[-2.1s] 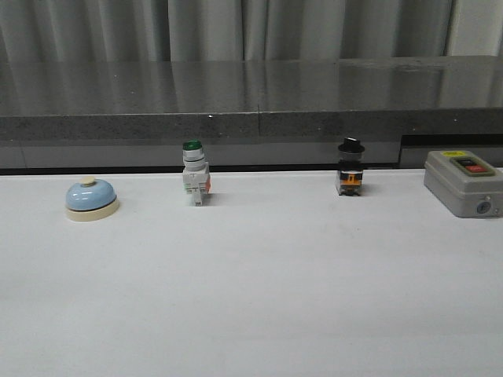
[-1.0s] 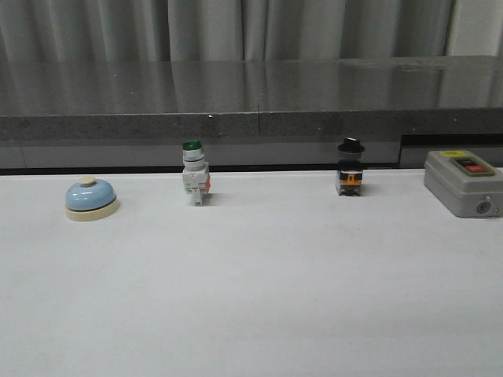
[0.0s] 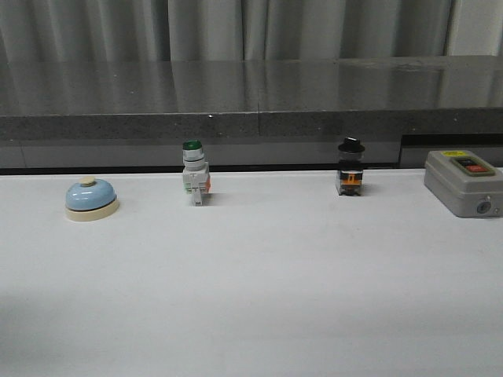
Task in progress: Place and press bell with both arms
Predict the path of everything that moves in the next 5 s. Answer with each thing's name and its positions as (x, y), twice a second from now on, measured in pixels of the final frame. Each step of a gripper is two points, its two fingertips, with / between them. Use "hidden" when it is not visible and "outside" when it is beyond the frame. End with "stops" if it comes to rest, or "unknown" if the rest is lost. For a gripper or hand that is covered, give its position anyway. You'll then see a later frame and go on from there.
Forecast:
blue bell with cream base: (91, 200) (91, 200) (91, 200) (91, 200) (91, 200) (90, 200) (87, 183) (154, 87) (263, 180) (264, 203) (265, 224)
left gripper: outside (0, 63)/(19, 62) (14, 110)/(51, 108) (32, 168)/(92, 166) (47, 198)/(110, 197) (60, 210)/(112, 209) (59, 193)/(107, 193) (126, 96)/(174, 97) (235, 185)/(283, 196) (235, 206)/(283, 220) (235, 224)/(283, 239)

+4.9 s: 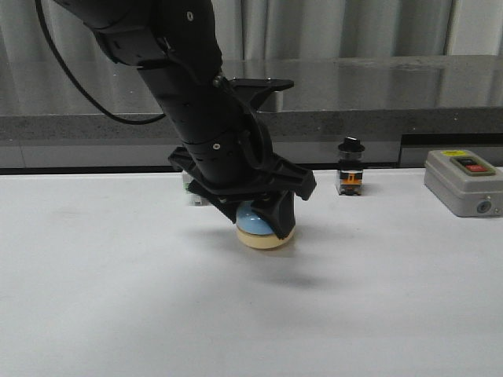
blue bell with cream base: (265, 222) (265, 231) stops
left gripper: (236, 224)/(283, 239) (232, 223)/(286, 239) (228, 220)/(292, 241) (196, 101)/(266, 106) outside outside outside outside outside outside outside

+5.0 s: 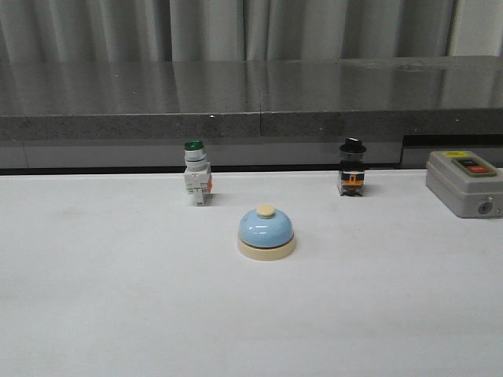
right gripper: outside outside outside outside outside outside outside (399, 144)/(406, 147) (292, 181)/(298, 182) (275, 204)/(280, 205) (275, 177)/(280, 178)

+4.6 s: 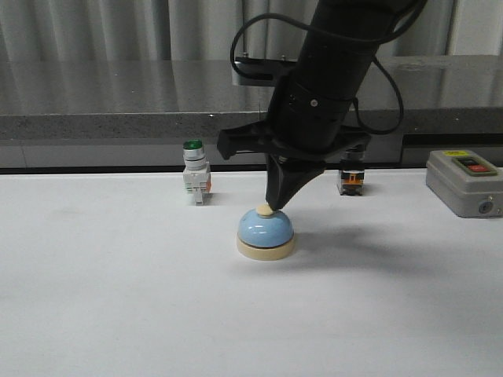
right gripper: (271, 209)/(277, 210) (276, 169)/(281, 170) (306, 120)/(311, 121) (409, 52)/(415, 53) outside outside outside outside outside outside outside

